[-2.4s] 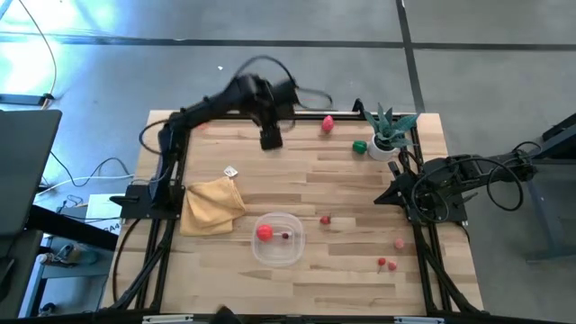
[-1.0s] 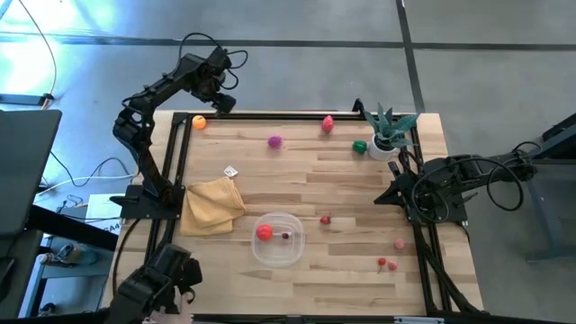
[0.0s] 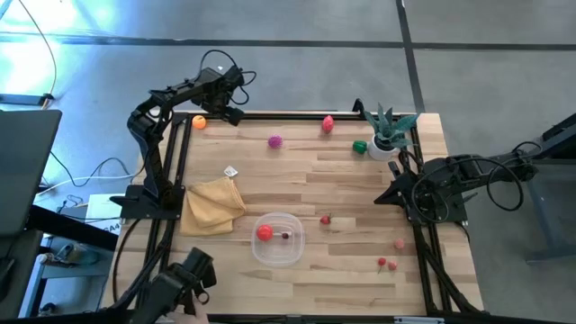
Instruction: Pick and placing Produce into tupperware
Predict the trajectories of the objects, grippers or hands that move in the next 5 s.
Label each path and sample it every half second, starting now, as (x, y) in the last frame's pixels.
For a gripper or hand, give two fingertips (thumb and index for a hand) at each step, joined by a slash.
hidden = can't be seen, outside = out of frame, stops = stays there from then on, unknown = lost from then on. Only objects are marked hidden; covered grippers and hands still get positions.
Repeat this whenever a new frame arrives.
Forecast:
hand on the left: (195, 298)/(176, 307) (197, 307)/(181, 314) (193, 312)/(178, 316) (196, 316)/(181, 317) (200, 319)/(184, 319) (206, 318)/(189, 316) (211, 317)/(194, 313) (215, 314)/(196, 310) (209, 304)/(189, 301) (207, 299)/(186, 298) (207, 299)/(187, 299)
hand on the right: outside outside outside outside (210, 304)/(213, 284) (208, 299)/(211, 282) (207, 295)/(208, 279) (205, 289)/(205, 275) (198, 281)/(197, 265) (193, 274)/(192, 257) (189, 268)/(189, 251)
robot's left gripper: (214, 114)/(222, 119) (210, 131)/(219, 134) (213, 132)/(221, 136) (218, 127)/(228, 129) (225, 130)/(234, 128) (222, 130)/(229, 124) (220, 129)/(227, 122) (208, 133)/(214, 126) (202, 124)/(208, 118) stops

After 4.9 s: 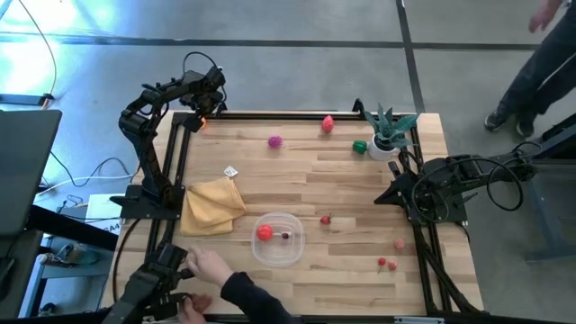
hand on the left: (206, 299)/(186, 299) (209, 297)/(189, 297) (213, 292)/(195, 294) (218, 288)/(202, 291) (221, 285)/(204, 288) (222, 285)/(205, 289) (220, 286)/(202, 290) (221, 287)/(203, 289) (224, 289)/(207, 289) (209, 293)/(190, 285) (207, 294)/(189, 285)
hand on the right: (190, 269)/(190, 251) (188, 263)/(186, 249) (192, 262)/(183, 247) (198, 259)/(187, 247) (202, 255)/(192, 241) (205, 259)/(194, 242) (203, 260)/(192, 242) (200, 255)/(187, 238) (206, 256)/(195, 238) (192, 253)/(189, 238) (189, 253)/(187, 238)
robot's left gripper: (200, 125)/(208, 115) (200, 127)/(208, 116) (203, 127)/(209, 115) (206, 130)/(209, 117) (206, 130)/(208, 118) (209, 132)/(212, 121) (210, 130)/(211, 125) (209, 130)/(210, 120) (215, 129)/(218, 118) (208, 119)/(213, 112) (205, 124)/(209, 118)

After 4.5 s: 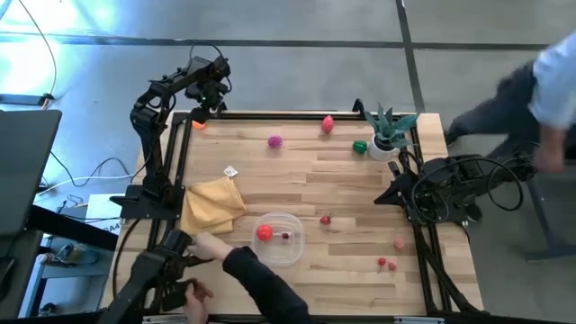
hand on the left: (209, 293)/(190, 285) (207, 294)/(189, 285) (205, 294)/(188, 285) (184, 282)/(170, 279) (174, 294)/(160, 288) (182, 294)/(171, 288) (192, 291)/(181, 285) (201, 288)/(189, 283) (203, 285)/(188, 282) (199, 278)/(183, 283) (202, 274)/(186, 283)
hand on the right: (192, 253)/(189, 238) (189, 253)/(187, 238) (186, 253)/(184, 238) (189, 256)/(190, 241) (186, 265)/(188, 252) (190, 264)/(193, 250) (194, 267)/(197, 251) (197, 273)/(201, 255) (197, 275)/(200, 254) (197, 273)/(203, 249) (204, 272)/(211, 253)
robot's left gripper: (208, 119)/(213, 112) (205, 124)/(209, 118) (205, 122)/(209, 116) (208, 101)/(218, 98) (192, 95)/(202, 94) (196, 108)/(205, 107) (200, 119)/(208, 116) (205, 121)/(212, 117) (216, 112)/(224, 109) (207, 105)/(215, 103) (208, 100)/(216, 98)

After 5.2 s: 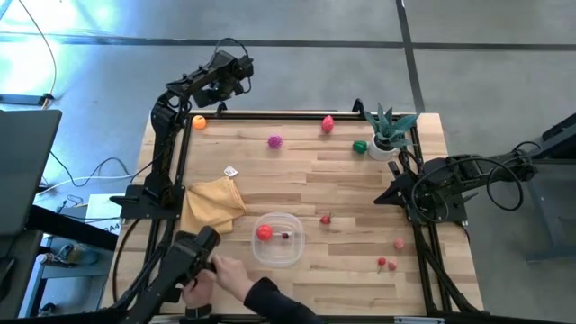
hand on the left: (206, 274)/(189, 283) (200, 274)/(185, 284) (198, 268)/(185, 283) (199, 266)/(188, 280) (200, 259)/(190, 272) (194, 252)/(186, 263) (180, 255)/(169, 261) (174, 270)/(160, 278) (175, 274)/(162, 282) (180, 279)/(168, 285) (183, 282)/(169, 288)
hand on the right: (208, 273)/(214, 257) (203, 269)/(200, 254) (196, 265)/(193, 250) (194, 263)/(194, 248) (194, 256)/(195, 241) (191, 250)/(195, 234) (182, 257)/(190, 240) (178, 273)/(188, 258) (181, 277)/(189, 262) (188, 286)/(195, 273) (191, 292)/(199, 279)
robot's left gripper: (209, 102)/(213, 101) (207, 110)/(209, 109) (204, 116)/(206, 115) (206, 118)/(208, 117) (218, 116)/(219, 114) (214, 99)/(216, 97) (209, 85)/(212, 84) (201, 95)/(204, 95) (198, 101)/(198, 101) (208, 111)/(208, 111) (208, 114)/(208, 114)

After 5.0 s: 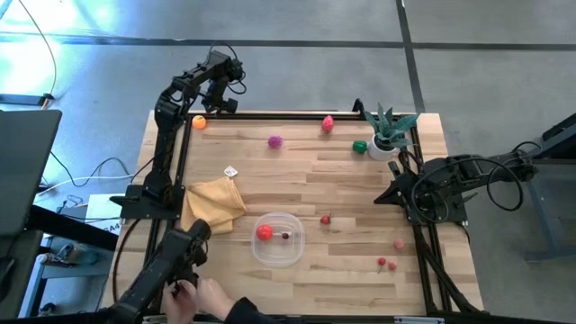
hand on the left: (183, 282)/(169, 288) (188, 290)/(174, 295) (188, 288)/(172, 295) (187, 285)/(173, 293) (186, 283)/(172, 292) (190, 282)/(174, 293) (191, 280)/(176, 292) (192, 280)/(179, 292) (199, 285)/(186, 295) (213, 293)/(197, 295) outside
hand on the right: (191, 292)/(199, 279) (194, 300)/(203, 287) (195, 296)/(203, 283) (195, 292)/(203, 276) (193, 287)/(200, 274) (193, 283)/(198, 271) (195, 282)/(199, 269) (196, 281)/(201, 268) (203, 287)/(210, 273) (218, 298)/(223, 283) outside
robot's left gripper: (208, 114)/(208, 114) (210, 124)/(210, 124) (209, 125)/(209, 125) (206, 124)/(206, 124) (206, 120)/(206, 120) (203, 123)/(203, 123) (201, 122)/(201, 122) (203, 127)/(203, 127) (209, 126)/(209, 126) (236, 118)/(236, 118) (259, 123)/(259, 123)

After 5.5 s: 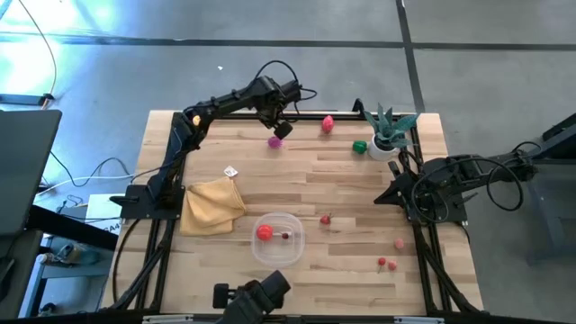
purple toy fruit: (275, 142) (275, 142) (275, 142) (275, 142) (275, 142) (275, 142) (275, 142) (275, 142) (275, 142) (273, 144) (272, 154)
robot's left gripper: (267, 123)/(267, 123) (276, 119)/(276, 119) (275, 119)/(275, 119) (269, 128)/(269, 130) (275, 125)/(273, 137) (275, 133)/(273, 146) (277, 133)/(275, 147) (276, 137)/(275, 151) (277, 139)/(276, 150) (274, 143)/(272, 153) (274, 159)/(271, 168)

